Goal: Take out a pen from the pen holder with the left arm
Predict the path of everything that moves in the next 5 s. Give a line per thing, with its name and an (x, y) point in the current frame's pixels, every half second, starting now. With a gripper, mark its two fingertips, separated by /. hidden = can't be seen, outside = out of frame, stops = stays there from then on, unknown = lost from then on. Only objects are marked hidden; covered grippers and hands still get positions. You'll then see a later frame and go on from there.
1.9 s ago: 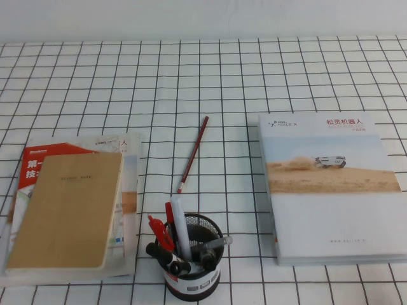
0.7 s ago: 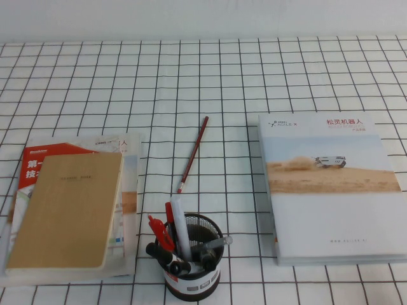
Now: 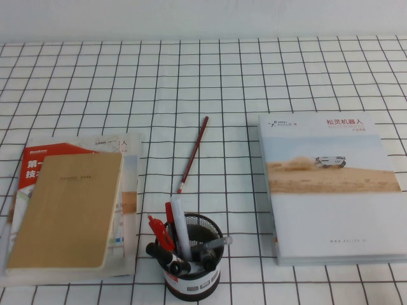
black robot gripper: outside outside outside outside (60, 185)/(56, 234) (134, 176)/(121, 222) (186, 203)/(168, 256) (183, 192)/(169, 247) (190, 184)/(182, 220) (202, 186)/(194, 211) (206, 199)/(193, 221)

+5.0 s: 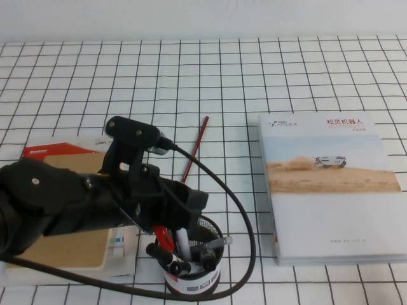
white paint marker: (183, 238) (183, 238) (183, 238) (184, 238) (193, 233) (191, 207) (163, 165) (140, 134) (140, 144) (147, 152) (153, 160)
black mesh pen holder: (191, 257) (191, 257) (191, 257) (191, 257) (194, 259) (198, 262) stops
black robot gripper: (206, 199)/(193, 221) (204, 197)/(194, 220) (203, 196)/(194, 219) (201, 199)/(194, 220) (207, 194)/(199, 216) (208, 163)/(200, 185) (187, 116)/(187, 137) (173, 82)/(174, 99) (183, 93)/(160, 107) (190, 104)/(167, 118) (196, 115)/(175, 129)

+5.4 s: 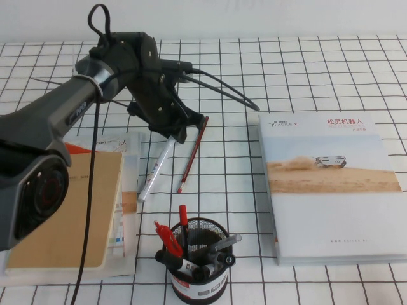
black robot gripper: (202, 124)/(181, 138) (200, 115)/(184, 130) (174, 49)/(148, 61) (50, 1)/(23, 6) (23, 128)/(9, 166) (6, 212)/(0, 280) (12, 195)/(13, 282) outside outside outside outside

